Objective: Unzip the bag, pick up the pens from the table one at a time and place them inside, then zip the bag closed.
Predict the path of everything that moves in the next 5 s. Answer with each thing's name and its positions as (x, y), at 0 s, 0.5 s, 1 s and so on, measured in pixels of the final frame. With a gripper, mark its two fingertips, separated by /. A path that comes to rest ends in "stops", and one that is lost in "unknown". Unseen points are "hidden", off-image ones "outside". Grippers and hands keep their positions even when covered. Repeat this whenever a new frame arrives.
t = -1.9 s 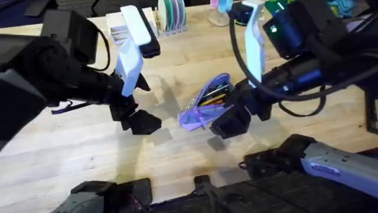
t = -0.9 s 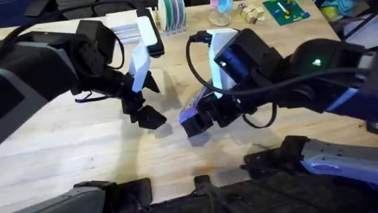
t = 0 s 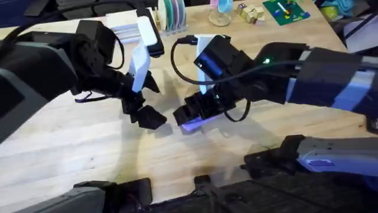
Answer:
robot's left gripper: (161, 91)/(168, 115) (161, 91)/(168, 115) (161, 91)/(168, 115) (162, 90)/(170, 115) (175, 90)/(181, 115) (188, 96)/(192, 118) (193, 108)/(193, 108) stops
robot's right gripper: (182, 120)/(201, 112) (188, 115)/(193, 113) (191, 114)/(191, 114) (190, 107)/(190, 107) (189, 103)/(189, 103) (192, 98)/(192, 98) (192, 98)/(192, 98) (208, 93)/(208, 93) (239, 69)/(239, 69) (226, 57)/(247, 59) (210, 69)/(228, 69)

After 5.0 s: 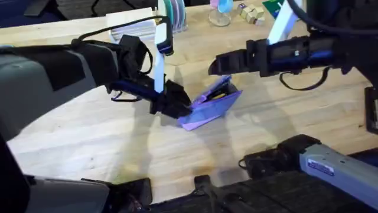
robot's left gripper: (193, 106)/(194, 109) (191, 97)/(195, 119) (170, 78)/(177, 104) (151, 76)/(162, 104) stops
robot's right gripper: (210, 69)/(228, 69) (208, 74)/(226, 74) (209, 86)/(228, 80) (197, 105)/(213, 94) (194, 107)/(207, 97) (196, 103)/(203, 98) (194, 97)/(201, 92) (192, 90)/(199, 85) (188, 87)/(204, 74) (184, 81)/(201, 67) (184, 81)/(201, 67)

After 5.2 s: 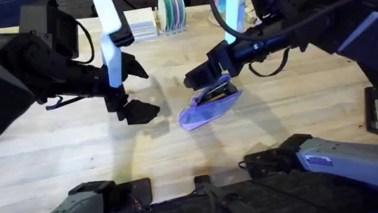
robot's left gripper: (149, 76)/(161, 104) (149, 76)/(161, 104) (149, 76)/(161, 104) (149, 76)/(161, 104) (149, 76)/(161, 104) (149, 74)/(161, 102) (149, 73)/(161, 101) (149, 72)/(161, 101) (148, 72)/(160, 100) (149, 72)/(161, 100) (163, 80)/(171, 104)
robot's right gripper: (184, 81)/(201, 67) (184, 81)/(201, 67) (184, 81)/(201, 67) (179, 91)/(195, 76) (178, 94)/(197, 82) (179, 104)/(196, 84) (186, 102)/(201, 88) (191, 103)/(198, 96) (192, 104)/(192, 104) (193, 92)/(193, 92) (196, 82)/(196, 82)

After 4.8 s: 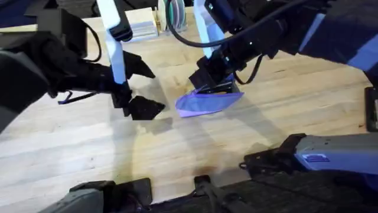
robot's left gripper: (155, 76)/(166, 102) (176, 82)/(182, 106) (187, 95)/(188, 100) (189, 95)/(189, 96) (190, 95)/(190, 95) (190, 95)/(190, 95) (190, 96)/(190, 96) (189, 95)/(189, 98) (187, 86)/(191, 109) (170, 69)/(179, 95) (111, 36)/(145, 63)
robot's right gripper: (195, 83)/(196, 83) (196, 82)/(196, 82) (196, 82)/(196, 82) (209, 74)/(209, 74) (234, 62)/(234, 62) (243, 66)/(243, 66) (241, 72)/(242, 72) (231, 51)/(253, 55) (238, 41)/(260, 42) (241, 44)/(267, 37) (243, 45)/(269, 37)

